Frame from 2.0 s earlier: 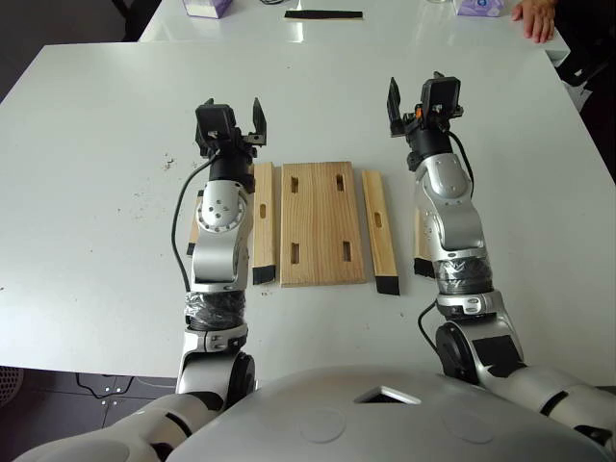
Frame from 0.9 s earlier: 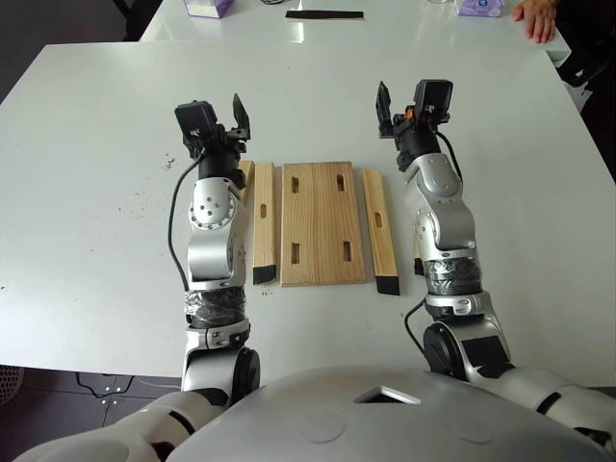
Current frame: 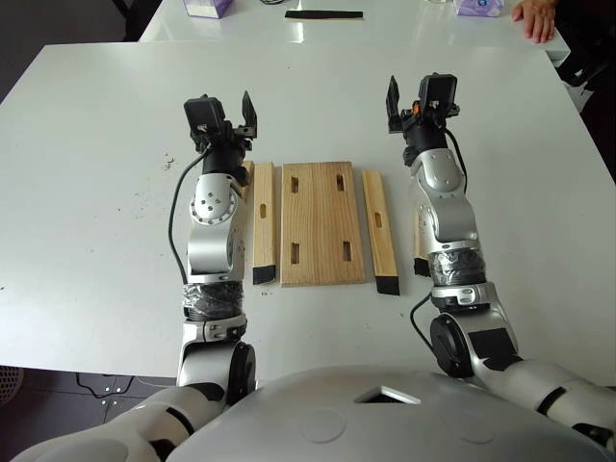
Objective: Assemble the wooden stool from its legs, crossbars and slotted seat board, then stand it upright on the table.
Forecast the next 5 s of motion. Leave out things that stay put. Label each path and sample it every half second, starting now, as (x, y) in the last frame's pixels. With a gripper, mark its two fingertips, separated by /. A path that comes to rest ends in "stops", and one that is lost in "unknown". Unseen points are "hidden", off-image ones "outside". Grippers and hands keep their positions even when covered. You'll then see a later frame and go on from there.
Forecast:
short wooden crossbar with two black ends: hidden hidden (200, 222) (200, 222) (199, 222) (199, 222) (198, 181) (212, 26) (288, 38) (316, 60) (319, 72)
left gripper: (204, 94)/(245, 90) (181, 128)/(220, 127) (158, 162)/(195, 164) (157, 192)/(191, 195) (169, 219)/(202, 222) (181, 237)/(207, 239) (185, 200)/(202, 201) (201, 58)/(219, 59) (266, 72)/(281, 84) (289, 96)/(303, 111) (292, 103)/(305, 119)
right gripper: (393, 75)/(434, 72) (400, 77)/(441, 75) (407, 79)/(449, 79) (414, 89)/(454, 90) (420, 105)/(459, 107) (423, 120)/(461, 123) (411, 105)/(447, 108) (360, 22)/(389, 26) (337, 4)/(350, 4) (323, 0)/(332, 0) (311, 2)/(321, 0)

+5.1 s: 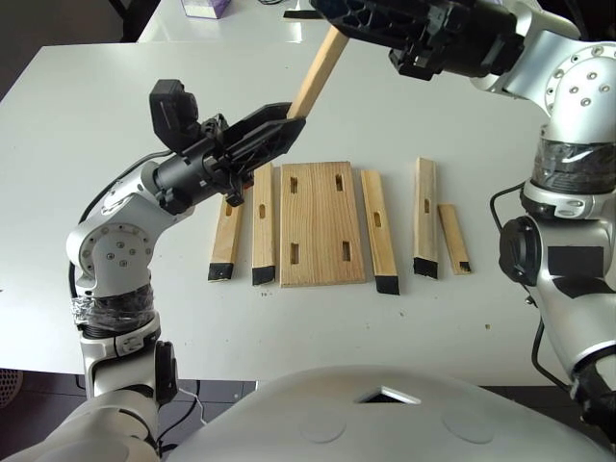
short wooden crossbar with two black ends: (319, 73) (328, 64) (413, 140) (442, 171) (444, 180) (445, 187) (443, 188) (440, 186) (447, 192) stops
left gripper: (292, 103)/(305, 119) (300, 149)/(313, 166) (239, 117)/(255, 113) (210, 109)/(227, 100) (210, 114)/(228, 105) (213, 118)/(232, 110) (219, 120)/(239, 113) (227, 120)/(247, 114) (221, 120)/(240, 115) (222, 118)/(241, 112) (226, 115)/(246, 109)
right gripper: (309, 3)/(319, 0) (326, 0)/(334, 0) (399, 120)/(405, 106) (427, 163)/(431, 146) (430, 172)/(434, 155) (431, 179)/(435, 163) (427, 180)/(431, 164) (420, 177)/(425, 161) (419, 192)/(429, 168) (414, 172)/(427, 147) (407, 143)/(422, 117)

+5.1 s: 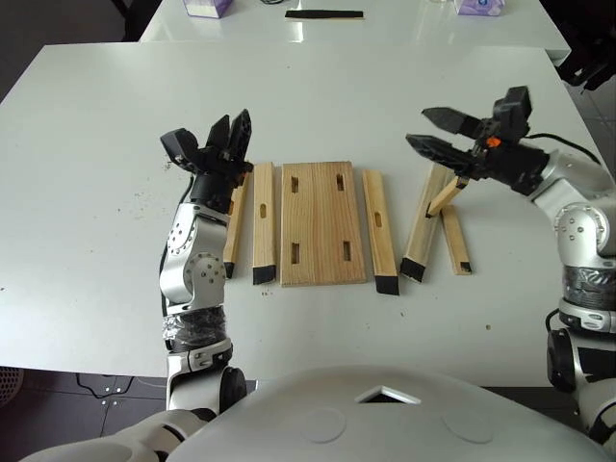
short wooden crossbar with two black ends: (449, 193) (448, 193) (448, 193) (448, 193) (444, 192) (436, 189) (429, 186) (425, 183) (423, 181) hidden hidden
pale wooden leg with black tip: (425, 222) (425, 222) (424, 222) (424, 222) (423, 221) (421, 217) (418, 213) (414, 211) (410, 211) (409, 112) (408, 13)
left gripper: (227, 115)/(246, 109) (228, 116)/(247, 111) (223, 119)/(242, 114) (199, 126)/(217, 115) (180, 133)/(198, 120) (188, 135)/(206, 124) (197, 138)/(215, 127) (198, 138)/(217, 129) (194, 138)/(214, 129) (200, 69)/(219, 64) (206, 0)/(225, 0)
right gripper: (406, 137)/(422, 111) (422, 127)/(439, 103) (404, 178)/(420, 154) (393, 248)/(409, 222) (407, 245)/(429, 220) (405, 242)/(430, 219) (403, 238)/(430, 218) (405, 236)/(431, 221) (409, 236)/(433, 227) (405, 133)/(428, 126) (400, 31)/(423, 24)

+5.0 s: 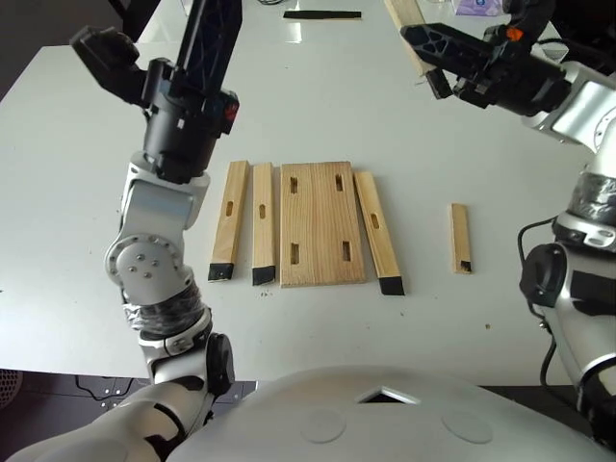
short wooden crossbar with two black ends: hidden hidden hidden hidden (391, 36) (344, 46) (318, 124) (310, 192) (310, 197) (317, 203) (327, 211)
pale wooden leg with black tip: (408, 13) (389, 38) (365, 62) (341, 86) (315, 101) (268, 100) (236, 151) (244, 200) (244, 200) (251, 200) (263, 205)
left gripper: (206, 0)/(225, 0) (286, 31)/(297, 34) (296, 38)/(307, 44) (306, 46)/(317, 54) (307, 47)/(317, 55) (265, 50)/(276, 65) (247, 116)/(258, 144) (257, 172)/(265, 200) (259, 175)/(264, 203) (269, 178)/(271, 206) (284, 186)/(286, 218)
right gripper: (400, 31)/(423, 24) (402, 78)/(421, 48) (402, 110)/(414, 77) (402, 141)/(408, 107) (400, 164)/(401, 127) (400, 151)/(402, 116) (411, 142)/(420, 116) (419, 149)/(433, 126) (421, 155)/(436, 136) (416, 158)/(431, 139) (410, 164)/(425, 143)

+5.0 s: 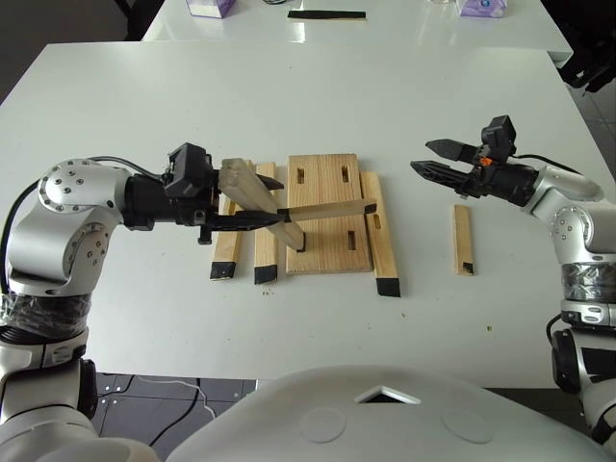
short wooden crossbar with two black ends: (327, 211) (331, 220) stops
wooden leg with black tip: (229, 220) (229, 220) (229, 220) (229, 220) (229, 220) (229, 220) (228, 220) (211, 150) (189, 63) (210, 10) (276, 29)
left gripper: (284, 186)/(286, 218) (288, 199)/(289, 230) (284, 201)/(286, 233) (267, 205)/(272, 240) (184, 180)/(214, 190) (202, 199)/(231, 207) (219, 218)/(247, 224) (201, 163)/(227, 165) (176, 93)/(200, 88) (190, 0)/(221, 2) (248, 38)/(270, 70)
right gripper: (410, 164)/(425, 143) (400, 175)/(415, 155) (400, 181)/(415, 164) (412, 186)/(428, 171) (427, 172)/(447, 162) (428, 176)/(449, 170) (429, 180)/(452, 178) (431, 146)/(458, 141) (432, 102)/(463, 92) (355, 5)/(373, 0) (368, 13)/(379, 0)

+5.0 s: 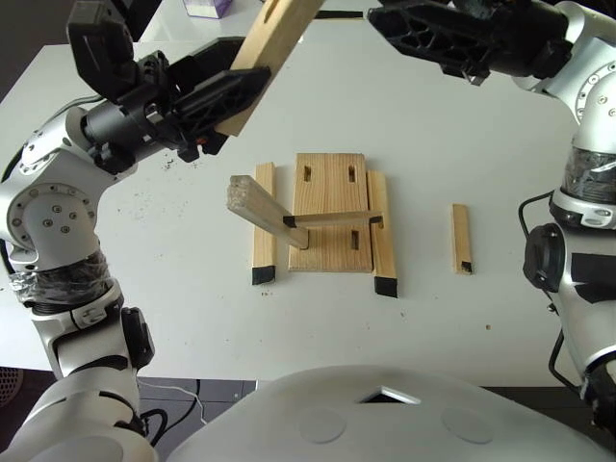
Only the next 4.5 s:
short wooden crossbar with two black ends: (334, 219) (334, 219) (334, 219) (334, 219) (334, 219) (334, 219) (334, 219) (334, 219) (334, 212) (333, 204)
pale wooden leg with black tip: (268, 213) (268, 213) (268, 213) (268, 213) (268, 213) (268, 213) (268, 213) (268, 213) (270, 207) (270, 198)
wooden leg with black tip: (276, 29) (301, 47) (310, 51) (319, 54) (349, 90) (385, 134) (420, 178) (422, 197) (417, 192) (411, 189)
left gripper: (248, 38)/(270, 70) (269, 59)/(289, 93) (275, 62)/(294, 103) (282, 66)/(299, 112) (234, 68)/(253, 96) (173, 70)/(194, 75) (111, 72)/(135, 53) (116, 70)/(141, 48) (161, 94)/(187, 79) (172, 101)/(201, 90)
right gripper: (368, 13)/(379, 0) (330, 27)/(351, 7) (331, 22)/(350, 5) (332, 17)/(349, 3) (351, 66)/(364, 49) (374, 129)/(382, 106) (398, 192)/(401, 164) (398, 215)/(400, 186) (394, 210)/(395, 182) (389, 208)/(389, 178)

